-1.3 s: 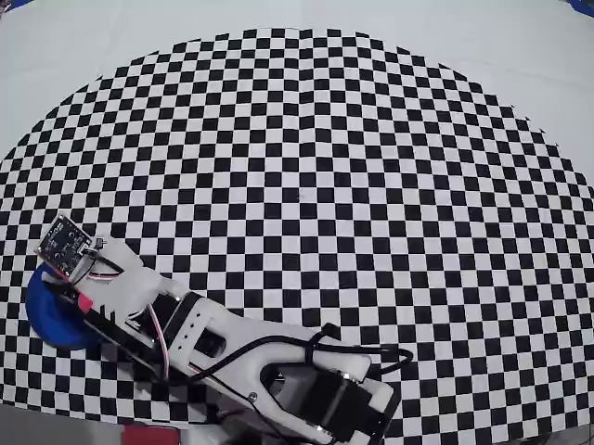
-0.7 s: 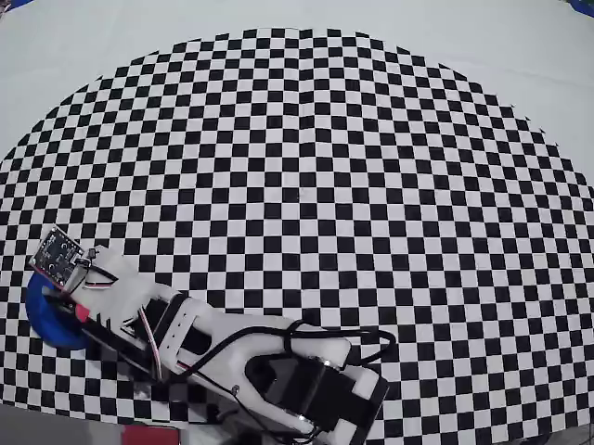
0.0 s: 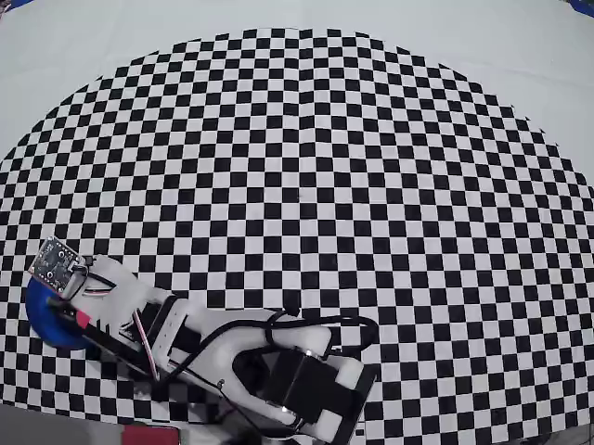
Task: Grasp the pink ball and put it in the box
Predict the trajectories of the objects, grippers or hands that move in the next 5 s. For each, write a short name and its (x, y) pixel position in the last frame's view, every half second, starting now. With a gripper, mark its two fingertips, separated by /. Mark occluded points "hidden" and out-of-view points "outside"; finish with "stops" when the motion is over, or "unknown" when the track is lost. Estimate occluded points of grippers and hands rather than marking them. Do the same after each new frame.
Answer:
gripper: (42, 258)/(35, 273) (47, 263)/(40, 278) (36, 258)/(30, 272) (35, 258)/(29, 273) (35, 258)/(29, 273) (35, 258)/(29, 273) (32, 255)/(17, 292) (30, 226)/(9, 259) (82, 121)/(57, 119) (205, 91)/(204, 89) (258, 153)/(258, 153)

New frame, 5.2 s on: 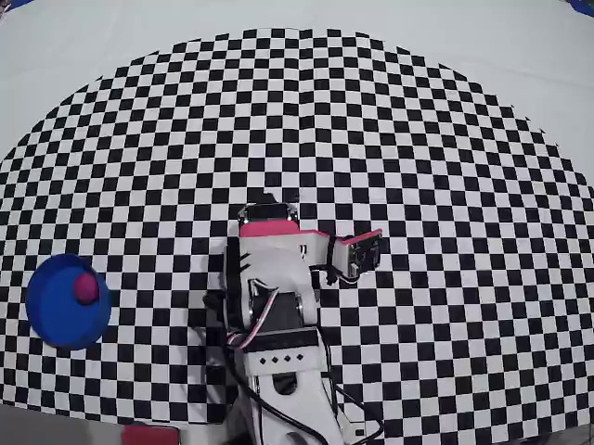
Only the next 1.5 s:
gripper: (270, 176)/(270, 176) (288, 199)/(288, 199) stops

